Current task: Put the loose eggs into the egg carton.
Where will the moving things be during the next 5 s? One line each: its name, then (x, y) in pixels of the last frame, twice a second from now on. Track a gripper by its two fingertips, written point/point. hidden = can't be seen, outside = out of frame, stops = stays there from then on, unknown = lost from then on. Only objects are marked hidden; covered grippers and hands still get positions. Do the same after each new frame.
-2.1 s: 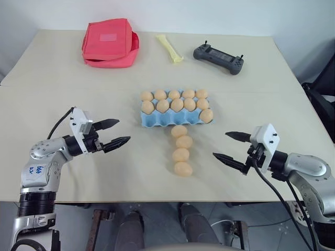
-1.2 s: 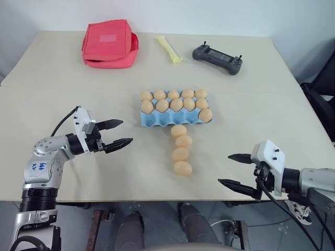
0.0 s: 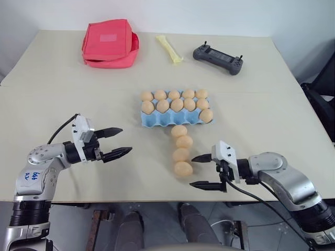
brown egg: (183, 169) (183, 169) (183, 169) (184, 159) (186, 124) (182, 108) (186, 113) (189, 117) stops
brown egg: (181, 155) (180, 155) (179, 154) (177, 154) (177, 155) (176, 156) (176, 156) (176, 156) (177, 155) (177, 155) (172, 150)
left gripper: (123, 130)/(132, 148) (123, 132)/(132, 151) (122, 135)/(131, 154) (123, 137)/(131, 156) (125, 136)/(133, 156) (126, 135)/(134, 156) (125, 134)/(133, 155) (125, 132)/(133, 153) (123, 132)/(131, 153) (123, 134)/(130, 155) (122, 140)/(128, 162)
right gripper: (191, 160)/(189, 184) (186, 160)/(183, 180) (183, 161)/(179, 177) (182, 151)/(176, 165) (185, 116)/(177, 129) (182, 101)/(174, 112) (185, 100)/(177, 116) (196, 115)/(188, 136) (207, 146)/(203, 169) (202, 154)/(199, 178) (180, 150)/(179, 174)

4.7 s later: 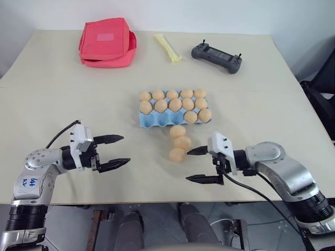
brown egg: (177, 155) (169, 147) (169, 148) (169, 149) (169, 147) (169, 146) (168, 146) (159, 131) (165, 114) (177, 114) (180, 118)
left gripper: (124, 138)/(131, 159) (120, 141)/(126, 165) (130, 140)/(137, 163) (139, 138)/(148, 161) (153, 140)/(163, 162) (163, 140)/(174, 160) (167, 139)/(176, 153) (159, 126)/(169, 136) (164, 110)/(175, 118) (175, 104)/(187, 116) (161, 108)/(174, 125)
right gripper: (186, 153)/(185, 178) (176, 147)/(174, 171) (185, 145)/(183, 168) (195, 142)/(192, 164) (205, 141)/(201, 163) (213, 141)/(207, 163) (216, 140)/(210, 161) (220, 136)/(213, 157) (224, 133)/(215, 153) stops

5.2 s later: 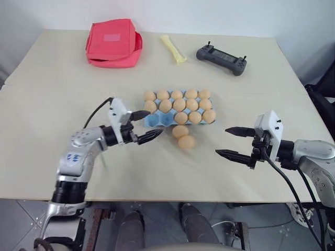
brown egg: (186, 142) (186, 142) (186, 142) (185, 142) (186, 142) (187, 144) (189, 148) (190, 151) (199, 132) (170, 110) (165, 117)
left gripper: (151, 112)/(163, 130) (132, 129)/(144, 147) (159, 132)/(169, 154) (183, 132)/(194, 155) (188, 132)/(200, 153) (191, 135)/(202, 155) (193, 138)/(204, 157) (196, 142)/(203, 153) (206, 124)/(215, 135) (169, 102)/(181, 108) (163, 100)/(182, 114)

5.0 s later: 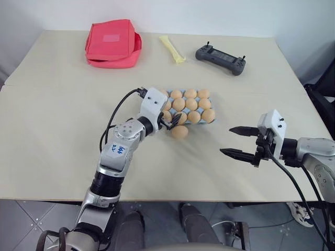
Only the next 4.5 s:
brown egg: (180, 131) (178, 131) (181, 131) (180, 131) (183, 132) (177, 129) (169, 120) (160, 110) (152, 108) (151, 116)
left gripper: (163, 100)/(182, 114) (151, 120)/(167, 135) (148, 133)/(160, 153) (163, 125)/(181, 142) (177, 128)/(192, 146) (174, 124)/(188, 140) (166, 114)/(180, 126) (158, 104)/(172, 113) (149, 103)/(163, 111) (142, 104)/(159, 116)
right gripper: (229, 130)/(219, 150) (229, 129)/(220, 149) (228, 127)/(219, 146) (229, 129)/(219, 148) (229, 129)/(220, 148) (229, 128)/(220, 148) (230, 128)/(220, 147) (230, 127)/(220, 147) (231, 125)/(221, 144) (233, 117)/(221, 137)

